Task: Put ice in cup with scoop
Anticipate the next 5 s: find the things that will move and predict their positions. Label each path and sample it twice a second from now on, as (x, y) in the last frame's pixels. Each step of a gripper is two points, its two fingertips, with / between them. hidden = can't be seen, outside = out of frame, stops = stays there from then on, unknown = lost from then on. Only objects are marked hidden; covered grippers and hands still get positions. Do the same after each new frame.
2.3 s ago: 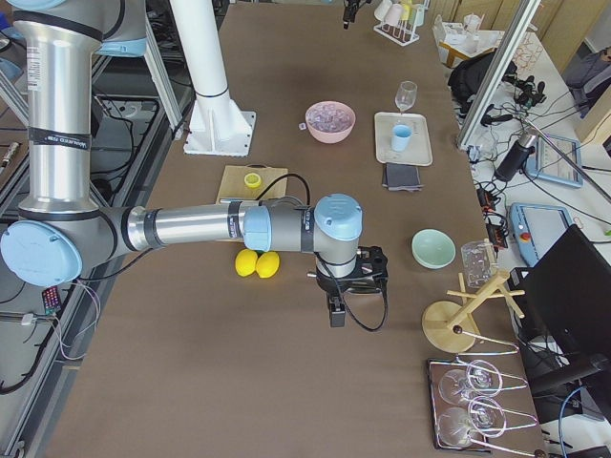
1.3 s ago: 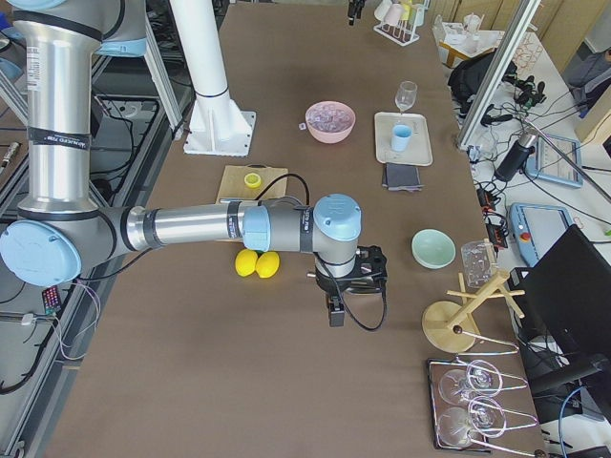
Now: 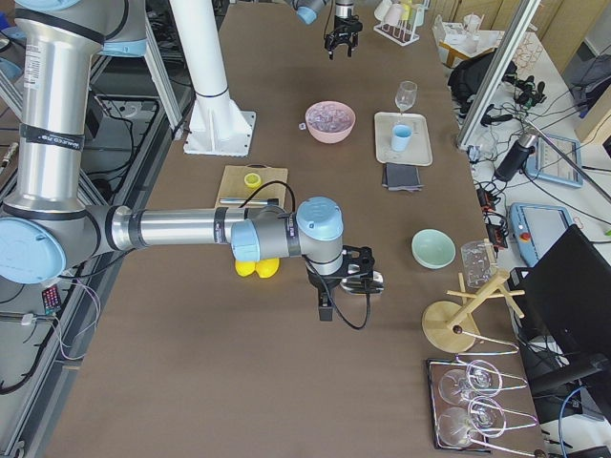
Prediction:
metal scoop: (353, 279) (353, 279) (353, 279) (353, 279) (353, 279) (353, 279) (353, 279) (353, 279) (353, 278) (355, 252) (358, 229)
robot's left gripper: (349, 58)/(333, 61) (348, 69)/(330, 71) (344, 79)/(325, 80) (339, 92)/(320, 92) (339, 98)/(320, 99) (335, 106)/(316, 107) (334, 109)/(315, 111) (335, 112)/(315, 114) stops
robot's right gripper: (328, 284)/(328, 316) (330, 268)/(327, 298) (331, 257)/(327, 285) (331, 254)/(326, 281) (326, 260)/(323, 285) (322, 260)/(320, 281) (320, 266)/(318, 284) (319, 272)/(318, 286) (318, 274)/(318, 280) (318, 254)/(319, 259) (329, 241)/(333, 246)

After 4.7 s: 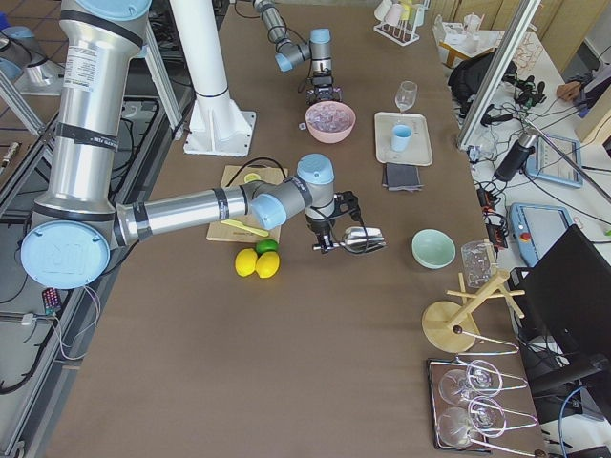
metal scoop: (356, 240) (360, 221) (360, 198) (360, 175) (351, 156) (343, 139) (338, 127) (336, 120) stops
robot's right gripper: (322, 247)/(324, 252) (332, 235)/(336, 239) (336, 212)/(341, 215) (340, 187)/(346, 189) (336, 159)/(342, 160) (332, 149)/(339, 149) (331, 134)/(337, 134) (330, 125)/(336, 125) (334, 117)/(340, 117) stops

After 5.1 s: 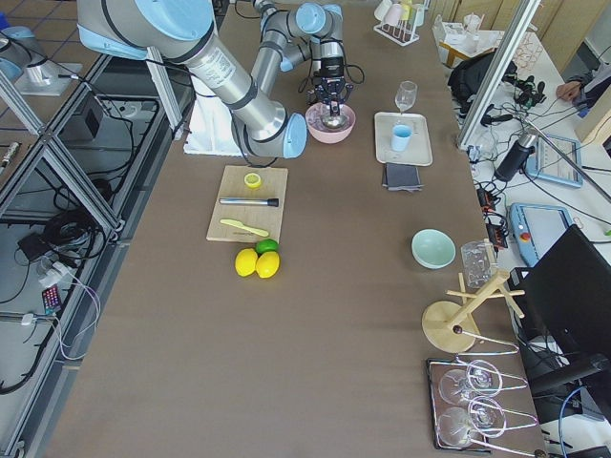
robot's right gripper: (331, 117)/(337, 117) (331, 120)/(336, 120) (333, 122)/(338, 122) (335, 128)/(340, 127) (333, 133)/(338, 132) (334, 140)/(339, 139) (335, 146)/(340, 146) (337, 148)/(342, 148) (335, 142)/(340, 142) (333, 144)/(338, 144) (331, 139)/(336, 139)

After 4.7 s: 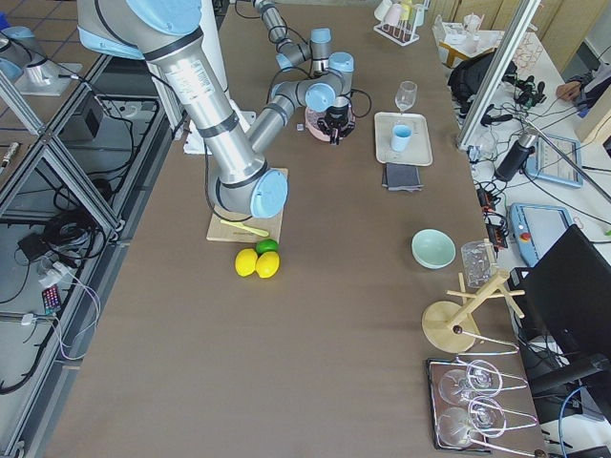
metal scoop: (338, 122) (348, 119) (358, 115) (383, 121) (398, 127) (400, 131) (401, 132) (397, 130) (393, 129) (397, 133) (394, 147)
robot's left gripper: (337, 113)/(317, 115) (337, 113)/(317, 115) (337, 113)/(317, 115) (337, 113)/(317, 115) (340, 108)/(321, 110) (343, 95)/(324, 97) (345, 84)/(327, 85) (342, 75)/(327, 79) (354, 47)/(344, 52) (361, 8)/(357, 14) outside
robot's right gripper: (331, 143)/(336, 143) (331, 137)/(337, 138) (344, 133)/(349, 135) (369, 135)/(374, 137) (382, 140)/(387, 142) (381, 144)/(386, 146) (385, 142)/(390, 144) (381, 140)/(386, 142) (379, 135)/(385, 137) (384, 138)/(390, 139) (388, 139)/(394, 141)

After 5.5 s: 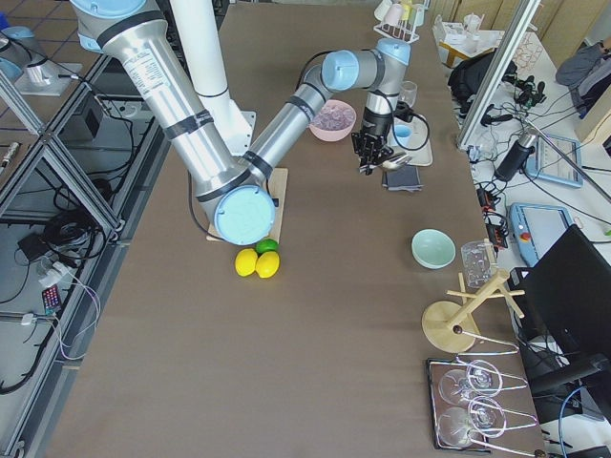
metal scoop: (390, 162) (376, 223) (364, 276) (363, 277) (362, 278) (361, 279) stops
robot's right gripper: (362, 171)/(367, 175) (328, 227)/(329, 232) (321, 275)/(321, 281) (323, 283)/(322, 290) (324, 271)/(323, 277) (322, 274)/(322, 280) (321, 276)/(320, 282) (321, 275)/(320, 282) (323, 259)/(321, 285) (322, 279)/(321, 312) (303, 303)/(302, 339)

